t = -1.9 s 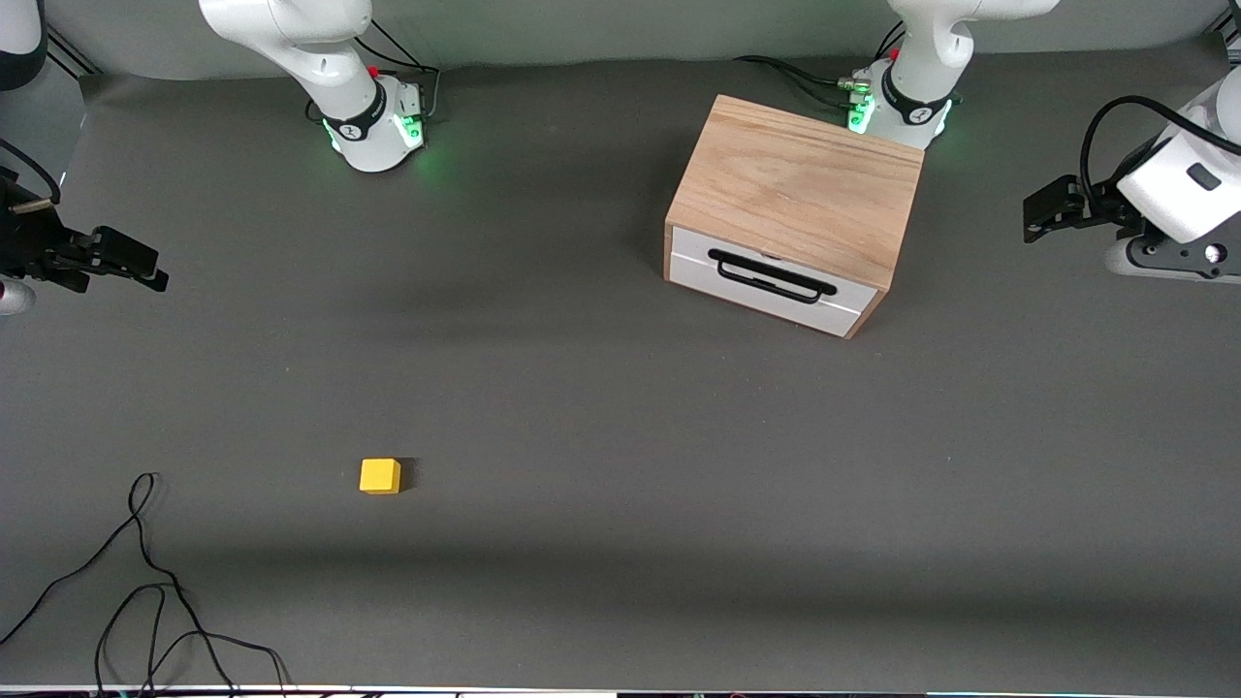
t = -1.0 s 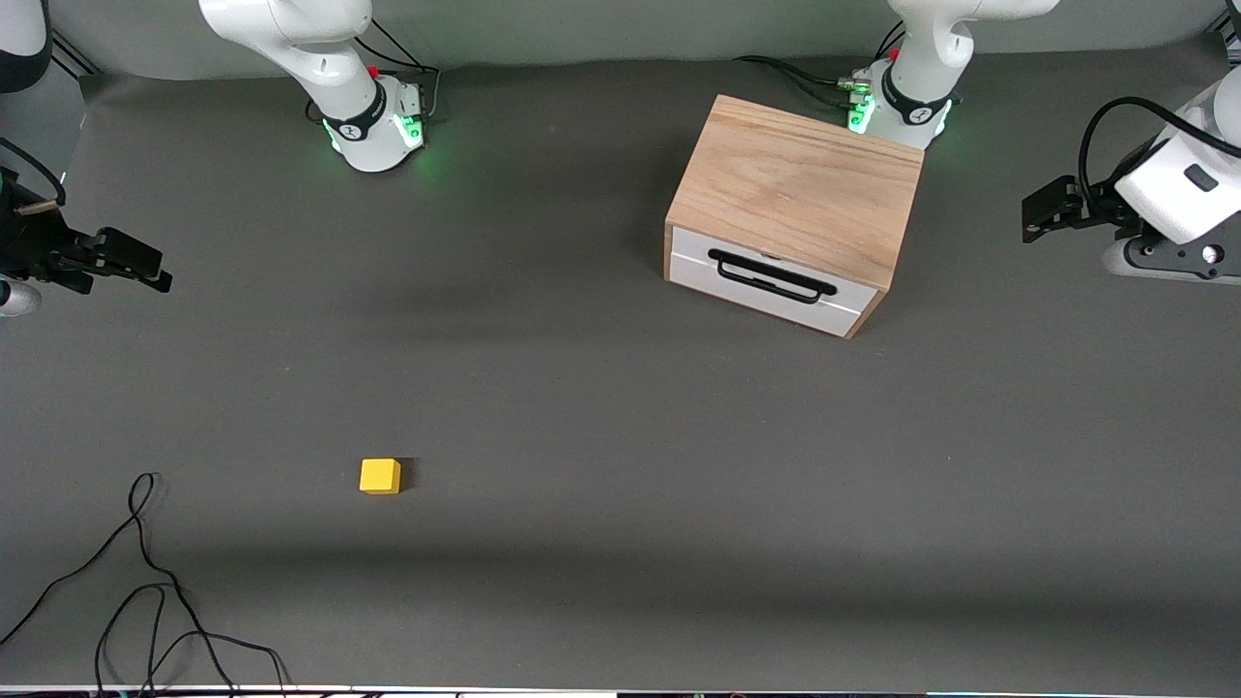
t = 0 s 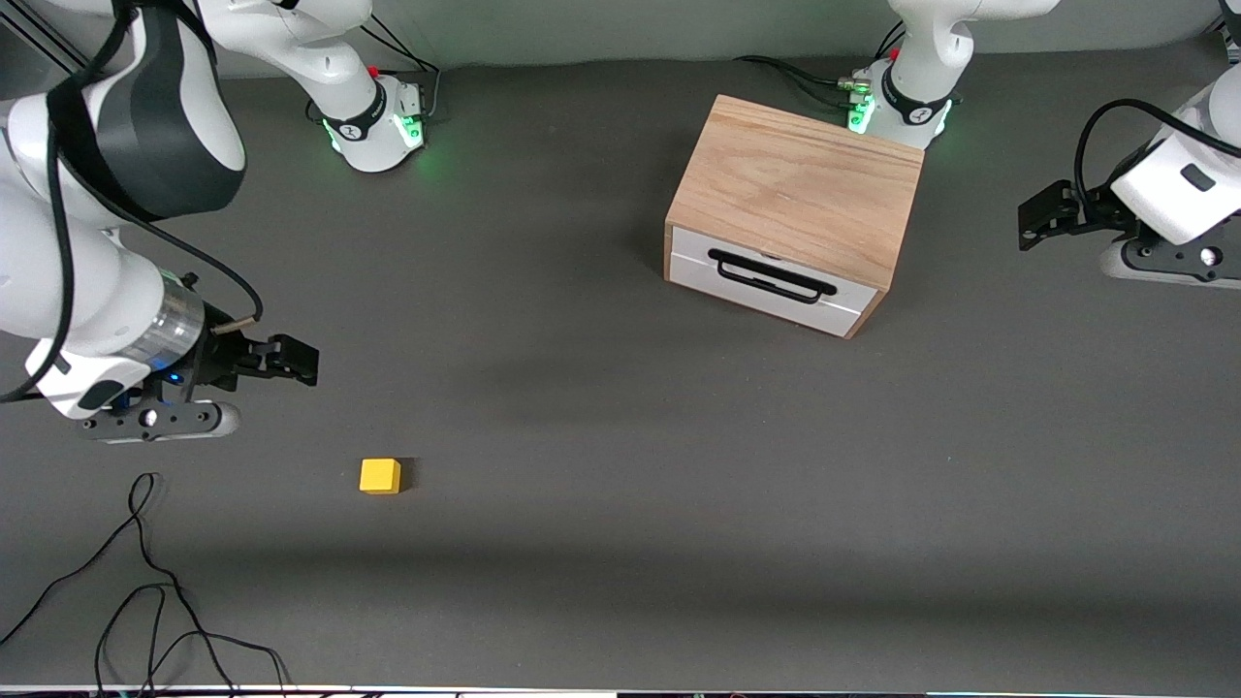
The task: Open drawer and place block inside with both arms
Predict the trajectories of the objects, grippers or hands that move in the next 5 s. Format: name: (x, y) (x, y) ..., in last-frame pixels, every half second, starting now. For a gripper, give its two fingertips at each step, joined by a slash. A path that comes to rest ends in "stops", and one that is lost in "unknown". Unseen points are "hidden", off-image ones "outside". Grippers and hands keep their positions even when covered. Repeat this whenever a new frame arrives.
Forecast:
yellow block: (380, 475) (380, 475) (380, 475) (380, 475) (380, 475) (382, 476) (383, 477) (372, 472) (343, 458) (268, 383) (206, 338)
robot's left gripper: (1025, 243)/(1112, 250) (1009, 247)/(1094, 256) (978, 250)/(1057, 261) (980, 251)/(1060, 262) (984, 253)/(1064, 263) (956, 255)/(1036, 254) (840, 297)/(903, 267) (764, 319)/(805, 273) (771, 322)/(800, 273) (762, 331)/(787, 282) (758, 338)/(783, 290)
robot's right gripper: (236, 382)/(309, 378) (248, 415)/(319, 415) (299, 449)/(361, 449) (331, 465)/(385, 467) (348, 479)/(399, 481) (358, 477)/(408, 478) (365, 478)/(404, 479) (370, 481)/(399, 481) (330, 461)/(363, 461) (255, 384)/(293, 383) (190, 336)/(230, 337)

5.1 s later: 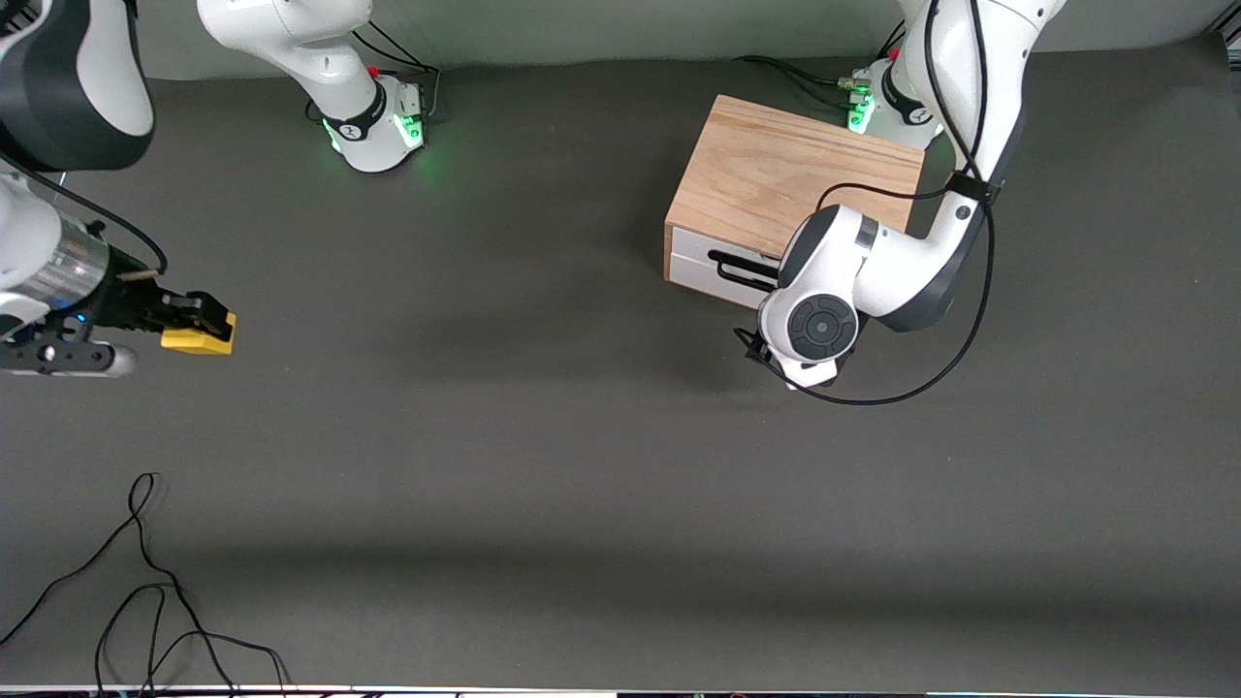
yellow block: (200, 334) (189, 309) (181, 301) (180, 301) (180, 301) (190, 301) (200, 301) (283, 291) (380, 280) (477, 270) (576, 271)
white-fronted wooden drawer: (787, 231) (783, 242) (774, 264) (768, 280) (764, 290) stops
robot's left gripper: (758, 339)/(782, 290) (752, 355)/(776, 307) (742, 384)/(767, 336) (731, 399)/(758, 352) (727, 417)/(758, 371) (798, 391)/(848, 343) (923, 329)/(1003, 316) (960, 315)/(1048, 320) (986, 312)/(1074, 315) (985, 312)/(1073, 314) (1004, 298)/(1091, 298)
robot's right gripper: (186, 332)/(225, 333) (174, 302)/(213, 303) (169, 301)/(207, 303) (168, 302)/(207, 303) (168, 303)/(207, 302) (168, 303)/(207, 302) (182, 303)/(222, 300) (261, 292)/(301, 290) (312, 285)/(353, 284) (454, 267)/(494, 270) (557, 264)/(595, 273)

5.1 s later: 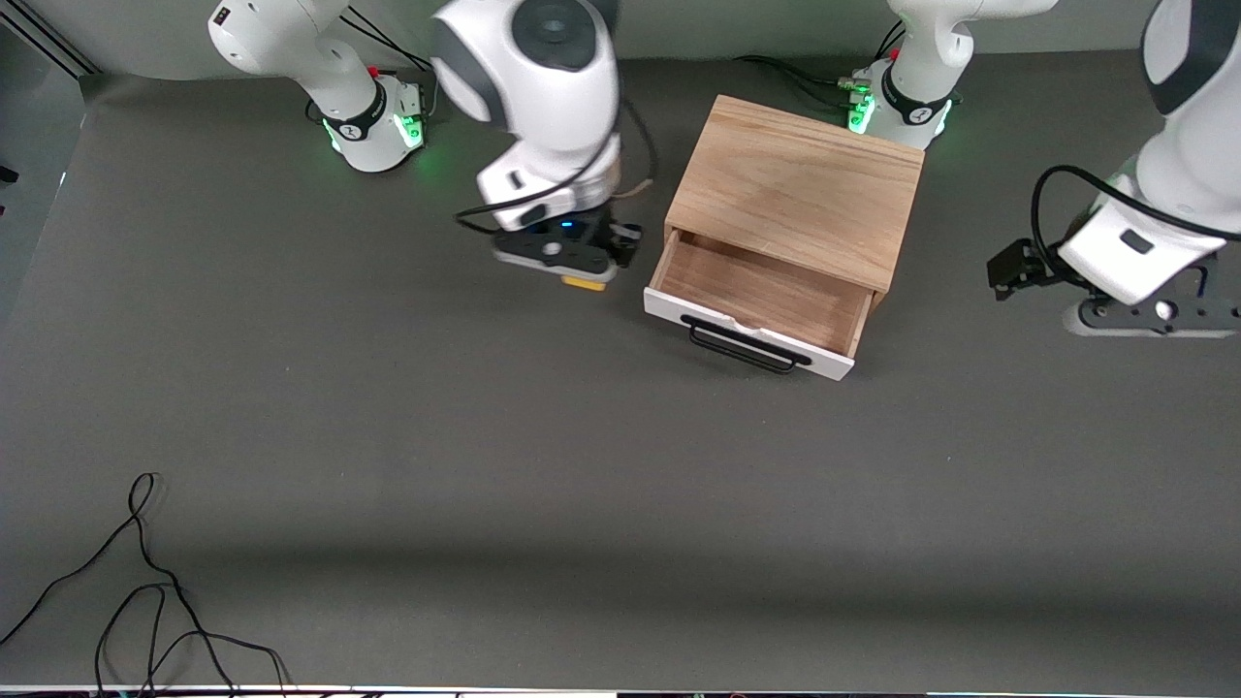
yellow block: (587, 271) (677, 281) (697, 287) (700, 287) hidden (700, 289) stops
robot's left gripper: (1002, 293)/(1089, 292) (994, 245)/(1083, 235) (988, 257)/(1076, 257) (964, 268)/(1048, 272) (977, 270)/(1062, 272) (984, 271)/(1069, 273) stops
robot's right gripper: (569, 264)/(607, 273) (663, 278)/(698, 289) (682, 283)/(713, 294) (682, 287)/(712, 298) (682, 290)/(714, 301) (668, 273)/(722, 294) (561, 252)/(626, 276) (324, 267)/(396, 277) (158, 289)/(231, 289) (94, 295)/(168, 294) (77, 295)/(151, 294)

